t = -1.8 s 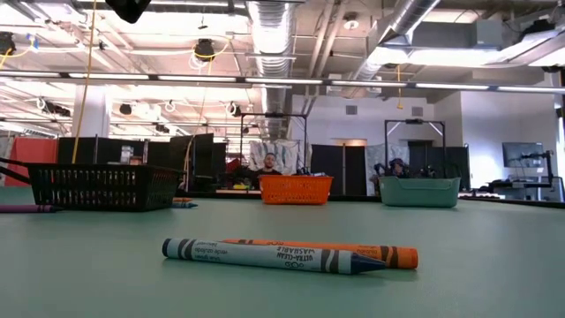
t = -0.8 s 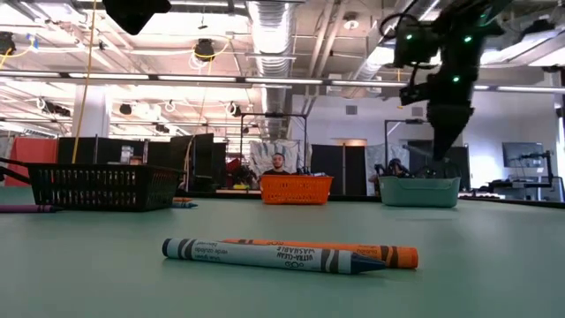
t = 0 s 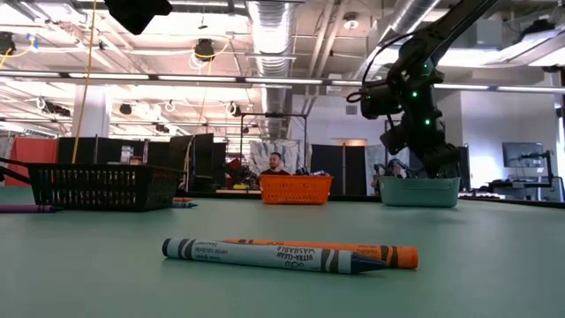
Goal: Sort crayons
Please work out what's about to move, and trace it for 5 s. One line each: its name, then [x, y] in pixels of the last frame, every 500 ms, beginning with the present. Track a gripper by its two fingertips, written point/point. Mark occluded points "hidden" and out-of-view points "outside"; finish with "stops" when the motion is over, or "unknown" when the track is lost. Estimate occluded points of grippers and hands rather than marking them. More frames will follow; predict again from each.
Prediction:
orange crayon: hidden hidden hidden hidden hidden hidden [55, 18] hidden hidden hidden [272, 3]
robot's left gripper: [173, 6]/outside [172, 9]/outside [81, 80]/[54, 57] outside outside outside outside outside outside outside outside
robot's right gripper: [434, 174]/[432, 171] [433, 153]/[430, 149] [432, 118]/[429, 118] [477, 70]/[466, 72] [465, 91]/[457, 92] [460, 92]/[453, 92] [384, 61]/[381, 64] outside outside outside outside

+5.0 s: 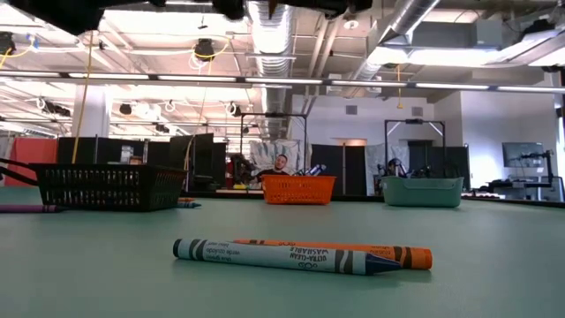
orange crayon: [272, 3] [298, 118] [290, 161] hidden hidden hidden hidden hidden hidden hidden hidden
blue-green crayon: [179, 205] [179, 205] [179, 205] [179, 205] [179, 205] [179, 205] [179, 205] [179, 205] [179, 205] [216, 193] [266, 156]
black plastic basket: [110, 186] [110, 186] [110, 186] [110, 186] [110, 186] [110, 186] [106, 186] [99, 186] stops
robot's left gripper: outside [188, 89]/[183, 84] [177, 94]/[169, 92] [177, 90]/[169, 89] [202, 93]/[202, 97] [230, 159]/[227, 161] [206, 199]/[199, 203] [191, 202]/[184, 206] [180, 209]/[177, 210] [231, 201]/[230, 201] [314, 114]/[314, 114]
robot's right gripper: outside [296, 117]/[296, 117] [291, 160]/[292, 159] [309, 152]/[310, 150] [356, 64]/[354, 69] outside [530, 53]/[495, 58] [529, 52]/[494, 57] [524, 52]/[491, 56] [524, 52]/[491, 56] [510, 68]/[482, 71]

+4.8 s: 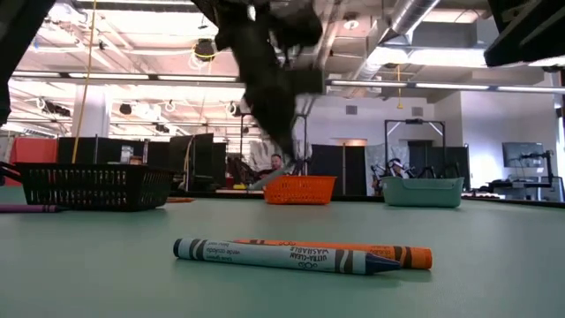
blue-green crayon: [272, 176] [258, 125] [245, 75] [244, 43] [263, 41] [282, 38] [320, 69] [371, 123] [421, 177] hidden hidden
robot's left gripper: [291, 168]/[291, 168] [294, 39]/[293, 39] [235, 2]/[235, 1] [238, 18]/[237, 17] [253, 21]/[253, 21] [254, 28]/[253, 26] [232, 87]/[231, 82] [203, 128]/[201, 125] [204, 126]/[202, 124] [207, 121]/[207, 117] [202, 118]/[202, 109]
robot's right gripper: [524, 57]/[491, 62] [422, 78]/[412, 77] [268, 44]/[268, 51] [240, 52]/[241, 58] [238, 47]/[240, 52] [250, 53]/[250, 54] [341, 97]/[341, 97] [386, 148]/[386, 148] [418, 169]/[418, 168] [431, 161]/[430, 156] [450, 130]/[453, 131]

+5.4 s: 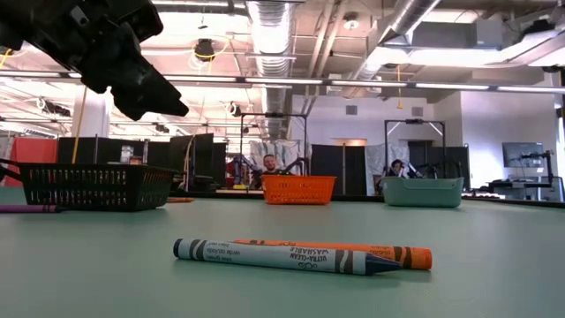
purple crayon: hidden hidden hidden hidden hidden hidden hidden [280, 3] [265, 4] [250, 4] [246, 7]
robot's left gripper: [189, 108]/[182, 98] [198, 93]/[193, 80] [198, 93]/[192, 81] [197, 93]/[192, 81] [197, 95]/[191, 83] [197, 95]/[191, 83] [207, 91]/[205, 80] outside outside outside outside
robot's right gripper: outside outside outside outside outside outside [382, 41]/[382, 42] outside outside outside outside

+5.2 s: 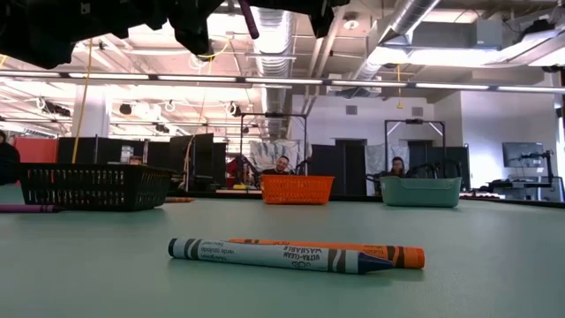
purple crayon: [245, 9] [243, 12] [208, 41] [115, 125] hidden hidden hidden hidden hidden hidden hidden
orange crayon: [176, 200] [176, 200] [176, 200] [176, 200] [176, 200] [176, 200] [176, 200] [176, 200] [172, 200] [183, 189] [252, 145]
robot's left gripper: outside outside [230, 12]/[230, 12] [125, 125]/[125, 125] [117, 163]/[112, 165] [154, 121]/[148, 122] [185, 157]/[187, 158] [183, 188]/[184, 190] [176, 197]/[178, 198] [169, 211]/[169, 212] [262, 140]/[263, 140]
robot's right gripper: outside [242, 1]/[242, 3] [282, 23]/[282, 33] [289, 90]/[290, 97] [289, 97]/[290, 103] [292, 98]/[292, 103] [302, 83]/[299, 90] [313, 87]/[305, 90] [347, 110]/[343, 111] [403, 64]/[399, 72] [412, 53]/[407, 63]

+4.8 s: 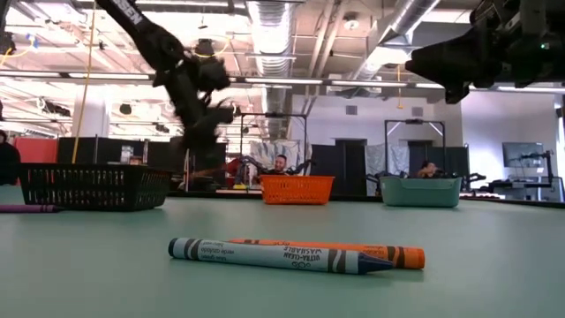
orange crayon: [205, 172] [282, 143] [292, 161] hidden hidden hidden hidden hidden hidden hidden hidden
purple crayon: [24, 208] [24, 208] [24, 208] [24, 208] [24, 208] [24, 208] [24, 208] [24, 208] [41, 178] [58, 147] hidden
robot's left gripper: [211, 178]/[211, 178] [297, 131]/[297, 131] [301, 168]/[301, 168] [296, 169]/[299, 170] [291, 113]/[294, 111] [207, 66]/[199, 56] [12, 180]/outside [8, 192]/outside outside outside [123, 121]/[122, 121]
robot's right gripper: [410, 55]/[405, 64] [411, 55]/[406, 64] [409, 62]/[405, 70] [409, 62]/[405, 70] [409, 61]/[404, 69] [420, 13]/[410, 25] [392, 12]/[382, 24] [371, 46]/[365, 54] stops

